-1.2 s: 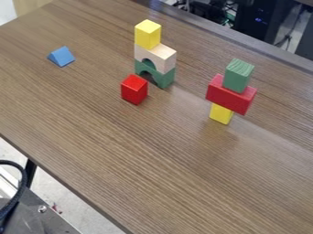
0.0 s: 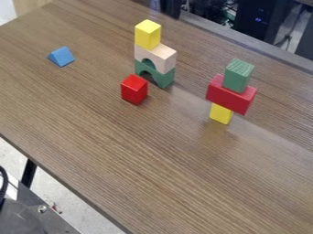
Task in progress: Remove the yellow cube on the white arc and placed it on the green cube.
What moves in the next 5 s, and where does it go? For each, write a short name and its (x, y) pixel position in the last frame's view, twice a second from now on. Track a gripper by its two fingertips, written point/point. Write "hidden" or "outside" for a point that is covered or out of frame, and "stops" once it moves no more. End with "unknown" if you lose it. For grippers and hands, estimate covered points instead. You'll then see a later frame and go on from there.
yellow cube: (148, 34) (148, 34) (148, 34) (148, 34) (148, 34) (148, 34) (145, 35) (156, 26) (196, 13) (228, 16) (236, 27)
black robot gripper: (170, 16)/(192, 0) (155, 25)/(177, 7) (134, 34)/(156, 18) (139, 35)/(160, 18) (141, 32)/(162, 15) (143, 34)/(163, 17) (143, 44)/(159, 29) (155, 40)/(167, 26) (197, 26)/(207, 12) (230, 28)/(238, 15) (239, 40)/(246, 26)

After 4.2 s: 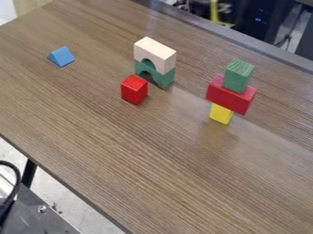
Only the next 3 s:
yellow cube: (223, 9) (231, 20) (240, 31) (241, 43) (242, 49) (242, 51) (240, 54)
black robot gripper: (225, 21)/(234, 8) (234, 33)/(242, 19) (242, 45)/(249, 30) (244, 57)/(251, 42) (245, 63)/(252, 47) (245, 66)/(252, 51) (242, 68)/(249, 53)

